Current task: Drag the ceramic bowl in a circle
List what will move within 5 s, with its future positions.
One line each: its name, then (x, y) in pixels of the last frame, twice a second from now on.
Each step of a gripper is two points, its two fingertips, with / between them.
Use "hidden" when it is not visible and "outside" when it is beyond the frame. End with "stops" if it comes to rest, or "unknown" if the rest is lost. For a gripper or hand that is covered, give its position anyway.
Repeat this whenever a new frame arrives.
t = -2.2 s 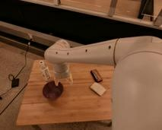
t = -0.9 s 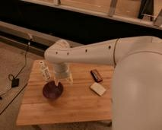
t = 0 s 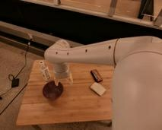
dark purple ceramic bowl: (53, 90) (53, 90) (53, 90) (53, 90) (53, 90) (53, 91) (55, 92) (60, 92) (68, 91) (72, 89) (69, 84)
robot's right gripper: (57, 86)/(73, 84) (57, 86)/(73, 84) (58, 86)/(73, 85) (59, 88)/(73, 88) (58, 94)/(72, 92) (60, 96)/(69, 94) (64, 95)/(65, 95) (70, 95)/(71, 95) (78, 93)/(79, 93) (80, 89)/(81, 89) (74, 86)/(75, 86)

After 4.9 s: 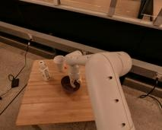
dark purple ceramic bowl: (71, 84) (62, 83) (54, 88) (56, 95) (64, 98) (72, 94) (72, 87) (62, 84) (55, 89) (63, 93) (72, 96)
robot's right gripper: (75, 87)/(76, 87) (67, 86)/(68, 86) (63, 91)/(64, 91) (65, 95)/(66, 95) (75, 97)/(76, 96) (82, 93)/(83, 93) (80, 86)/(81, 86) (69, 84)/(70, 83) (62, 92)/(63, 92) (71, 99)/(72, 98) (83, 97)/(84, 97)

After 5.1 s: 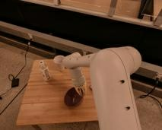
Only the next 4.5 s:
dark purple ceramic bowl: (74, 97) (70, 92) (67, 88) (63, 85) (58, 87) (60, 89) (61, 90) stops
robot's right gripper: (84, 96)/(85, 96) (86, 90)/(86, 90) (79, 85)/(80, 85) (69, 86)/(70, 86) (67, 89)/(68, 88) (69, 91)/(70, 91) (65, 92)/(75, 90) (62, 92)/(78, 89) (62, 91)/(77, 89) (59, 89)/(76, 84)

